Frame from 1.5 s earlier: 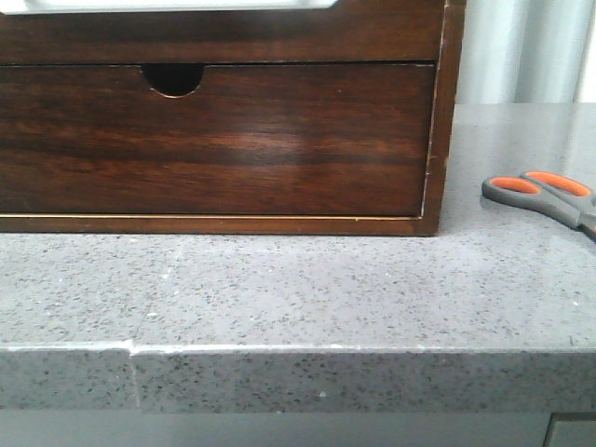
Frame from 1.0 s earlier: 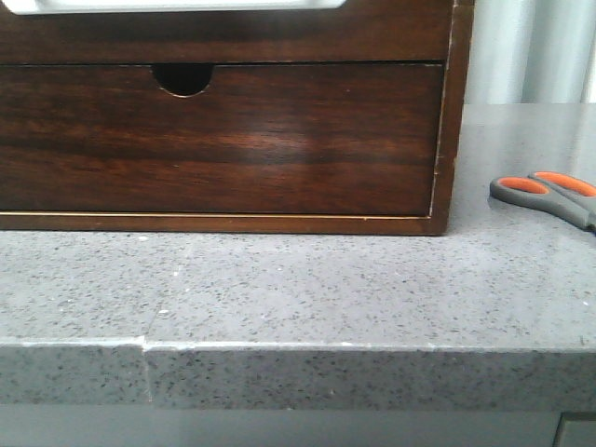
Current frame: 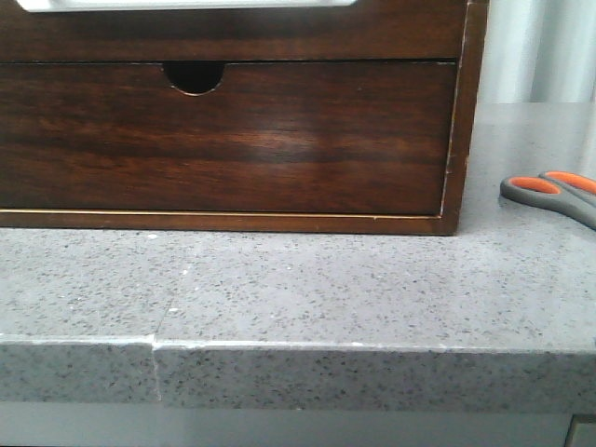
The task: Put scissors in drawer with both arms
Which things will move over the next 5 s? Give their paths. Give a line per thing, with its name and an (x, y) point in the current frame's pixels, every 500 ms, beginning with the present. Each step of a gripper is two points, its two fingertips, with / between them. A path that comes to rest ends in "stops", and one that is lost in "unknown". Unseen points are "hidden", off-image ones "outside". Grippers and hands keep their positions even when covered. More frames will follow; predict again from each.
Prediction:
wooden drawer with white handle: (222, 25) (224, 26) (226, 26) (226, 26) (228, 26) (238, 26) (251, 26) (262, 38) (267, 47) stops
left gripper: outside outside (19, 14)/(13, 5) (77, 44)/(67, 40) (93, 15)/(87, 10) outside outside outside outside outside outside

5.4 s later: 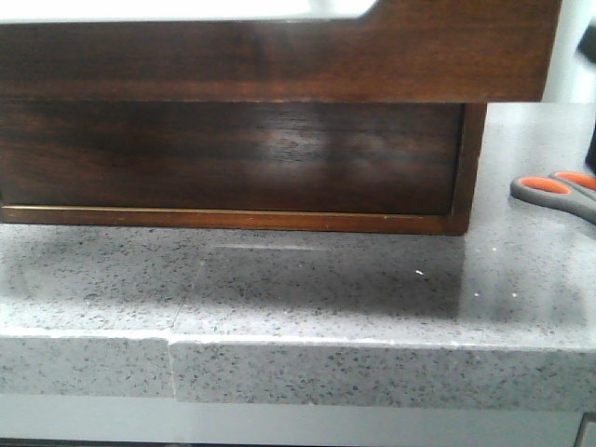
right gripper: (592, 171)/(594, 168) (571, 225)/(594, 219) (592, 220)/(594, 214) outside outside outside outside outside outside outside outside

